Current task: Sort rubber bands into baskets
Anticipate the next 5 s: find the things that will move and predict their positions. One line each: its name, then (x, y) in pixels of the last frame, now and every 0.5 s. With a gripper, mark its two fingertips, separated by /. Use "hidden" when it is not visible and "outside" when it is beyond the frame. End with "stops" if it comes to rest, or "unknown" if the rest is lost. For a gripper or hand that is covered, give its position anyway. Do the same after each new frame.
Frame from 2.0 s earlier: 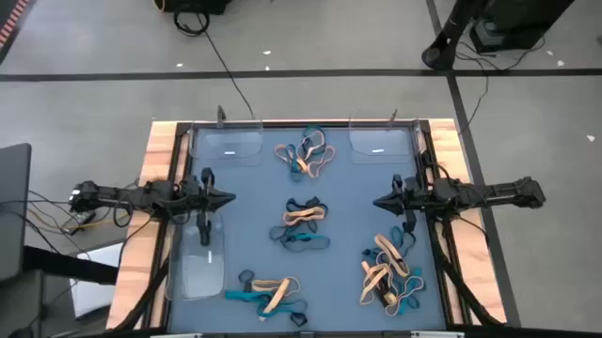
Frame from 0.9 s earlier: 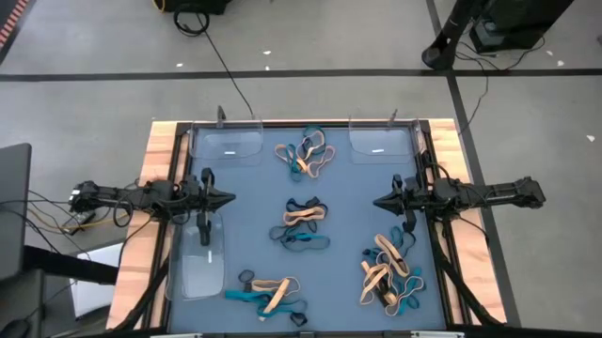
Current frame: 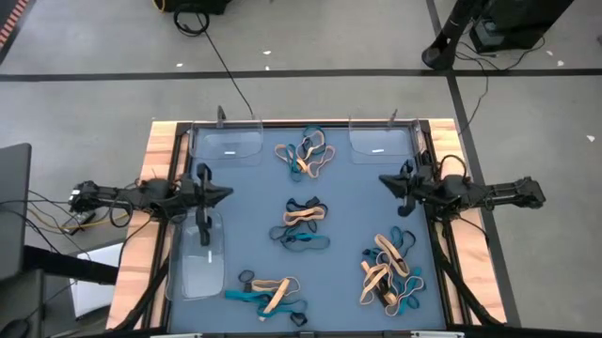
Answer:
tan rubber band: (321, 161) (321, 161) (321, 161) (321, 161) (321, 161) hidden hidden (320, 163) hidden hidden (338, 133)
robot's left gripper: (233, 191)/(233, 192) (233, 190)/(233, 191) (227, 170)/(228, 172) (238, 165)/(240, 169) (253, 165)/(254, 169) (255, 161)/(257, 165) (254, 160)/(256, 163) (258, 164)/(259, 167) (262, 171)/(264, 174) stops
robot's right gripper: (379, 176)/(379, 175) (378, 168)/(379, 165) (359, 154)/(365, 148) (329, 152)/(334, 145) (309, 172)/(311, 164) (312, 177)/(315, 169) (313, 177)/(314, 172) (315, 167)/(315, 165) (313, 182)/(315, 175) (314, 175)/(314, 174) (341, 130)/(341, 129)

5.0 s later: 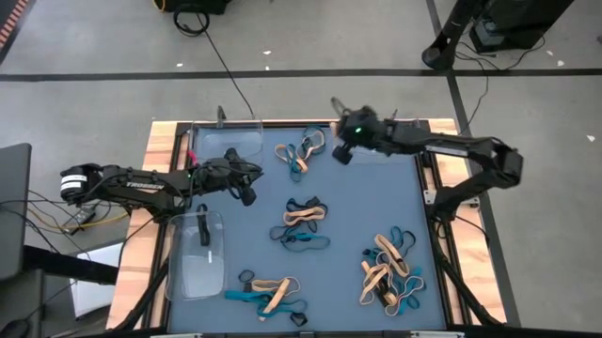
tan rubber band: (338, 133) hidden hidden (363, 148) stops
tan rubber band: (313, 145) (313, 145) (313, 145) (313, 145) (313, 145) (313, 145) (312, 146) hidden hidden (378, 135) (379, 145)
robot's right gripper: (341, 130)/(341, 129) (370, 120)/(370, 119) (369, 133)/(371, 132) (361, 136)/(368, 129) (325, 147)/(329, 138) (313, 150)/(315, 141) (312, 153)/(313, 145) (316, 144)/(316, 143) (346, 115)/(346, 115) (377, 115)/(377, 115) (377, 136)/(380, 132)

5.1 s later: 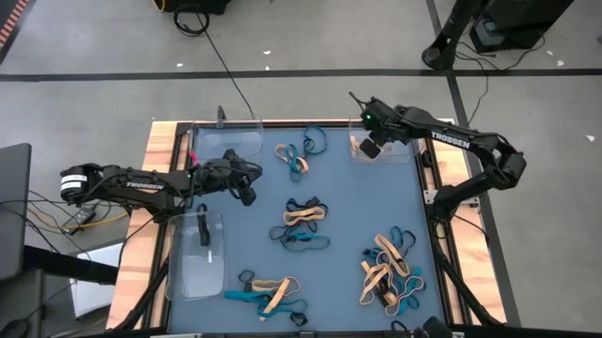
tan rubber band: (291, 158) (291, 158) (291, 158) (291, 158) (291, 158) (296, 156) (333, 136) (360, 138) (384, 146) hidden hidden
black rubber band: (307, 151) (307, 151) (307, 151) hidden hidden hidden (335, 146) (334, 152) (334, 161) stops
robot's right gripper: (375, 136)/(380, 130) (341, 140)/(347, 131) (315, 162)/(319, 155) (304, 172)/(309, 165) (302, 172)/(305, 168) (306, 163)/(306, 162) (335, 132)/(335, 132) (370, 119)/(370, 118) (379, 128)/(381, 126) (361, 141)/(368, 134) (328, 190)/(329, 184)

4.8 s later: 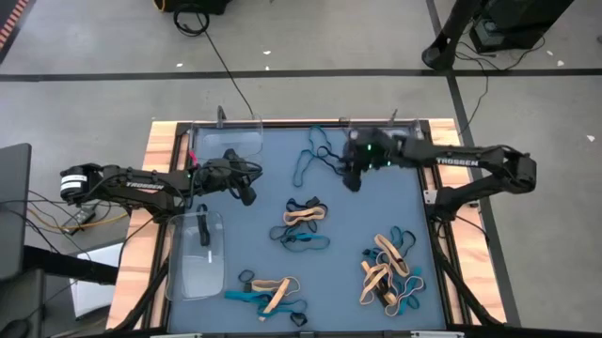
tan rubber band: (304, 215) (304, 215) (304, 216) (307, 207) (325, 164) (355, 143) hidden hidden hidden hidden (377, 146)
short black rubber band: (312, 202) (312, 202) (312, 202) (315, 200) (326, 192) (325, 188) stops
robot's left gripper: (261, 171)/(263, 174) (262, 170)/(263, 173) (263, 168)/(264, 171) (265, 163)/(266, 167) (264, 165)/(265, 169) (263, 166)/(265, 170) (265, 164)/(266, 167) (256, 150)/(258, 153) (267, 168)/(268, 171) (270, 220)/(270, 224) (277, 260)/(277, 264)
robot's right gripper: (334, 172)/(336, 165) (322, 211)/(323, 204) (318, 223)/(318, 214) (317, 216)/(317, 215) (327, 163)/(327, 163) (369, 131)/(370, 131) (374, 134)/(376, 133) (356, 146)/(362, 141) (331, 189)/(334, 181) (318, 226)/(320, 218) (318, 245)/(319, 237)

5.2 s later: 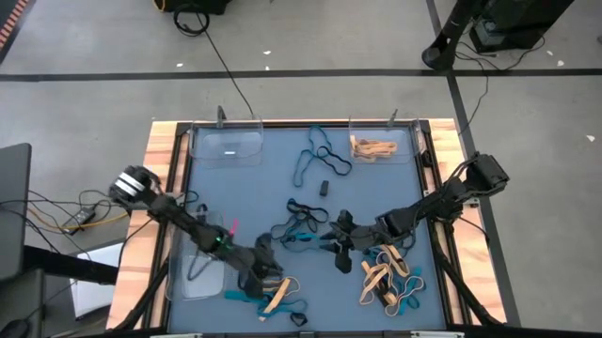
tan rubber band: (275, 285) (280, 285) (282, 285) (282, 284) (281, 284) (282, 284) (282, 284) (287, 276) (293, 265) (297, 264) (309, 253)
robot's left gripper: (284, 274)/(283, 278) (281, 279)/(281, 283) (282, 276)/(282, 282) (287, 273)/(286, 285) (282, 264)/(283, 276) (283, 264)/(284, 277) (279, 265)/(280, 272) (294, 265)/(294, 266) (305, 251)/(305, 251) (307, 250)/(307, 250) (304, 257)/(304, 259)
robot's right gripper: (320, 248)/(321, 239) (321, 248)/(322, 239) (321, 246)/(322, 238) (321, 247)/(322, 238) (321, 247)/(322, 238) (321, 247)/(322, 239) (321, 247)/(322, 239) (315, 248)/(316, 240) (312, 255)/(312, 243) (309, 259)/(309, 251) (313, 243)/(313, 243)

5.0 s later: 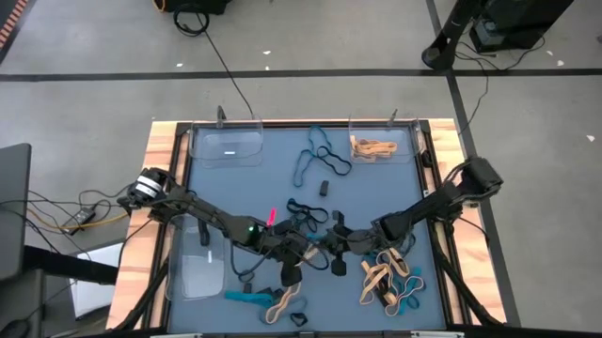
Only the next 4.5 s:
tan rubber band: (309, 253) (340, 186) (363, 143) (367, 142) stops
robot's left gripper: (304, 257)/(304, 259) (298, 257)/(299, 260) (298, 257)/(299, 260) (291, 258)/(292, 261) (289, 259)/(290, 262) (288, 272)/(288, 275) (292, 280)/(292, 283) (295, 279)/(295, 282) (300, 285)/(300, 286) (295, 272)/(296, 277)
robot's right gripper: (313, 243)/(313, 243) (345, 184)/(345, 183) (376, 133)/(376, 133) (376, 136)/(379, 134) (376, 133)/(386, 126) (364, 142)/(376, 134) (353, 166)/(363, 155) (351, 182)/(359, 171) stops

